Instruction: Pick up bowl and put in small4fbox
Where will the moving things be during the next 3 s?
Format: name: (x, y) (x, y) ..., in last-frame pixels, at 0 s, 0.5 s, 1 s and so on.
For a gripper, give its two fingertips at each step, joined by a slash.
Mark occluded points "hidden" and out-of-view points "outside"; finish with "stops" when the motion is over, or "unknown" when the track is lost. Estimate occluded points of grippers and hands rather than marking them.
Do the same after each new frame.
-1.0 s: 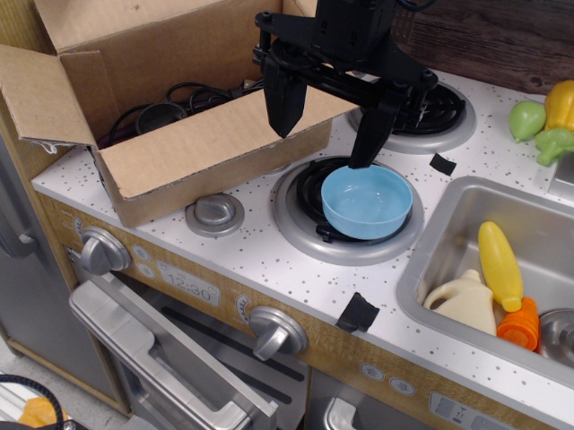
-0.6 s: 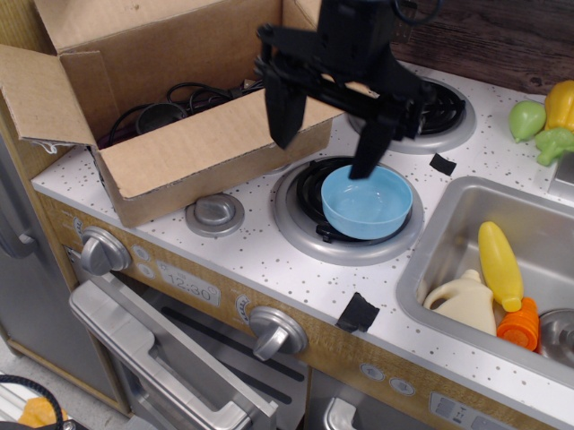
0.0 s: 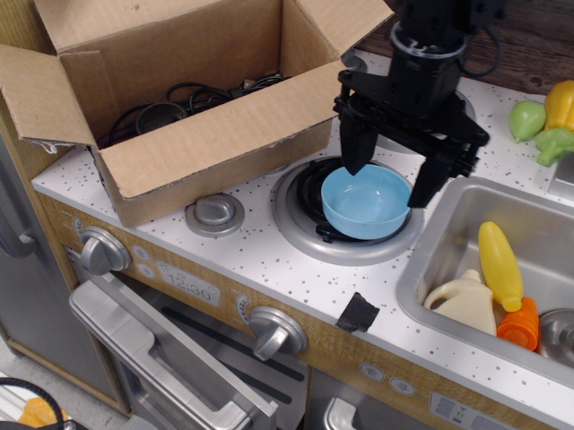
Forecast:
light blue bowl: (367, 202) (367, 202) (367, 202) (362, 209) (371, 177) (289, 23) (224, 3)
black robot gripper: (353, 175)/(416, 207) (361, 204)/(413, 236) (363, 223)/(397, 250) (390, 237)/(400, 248) (409, 202)/(420, 213) (320, 54)/(327, 66) (250, 21)/(257, 27)

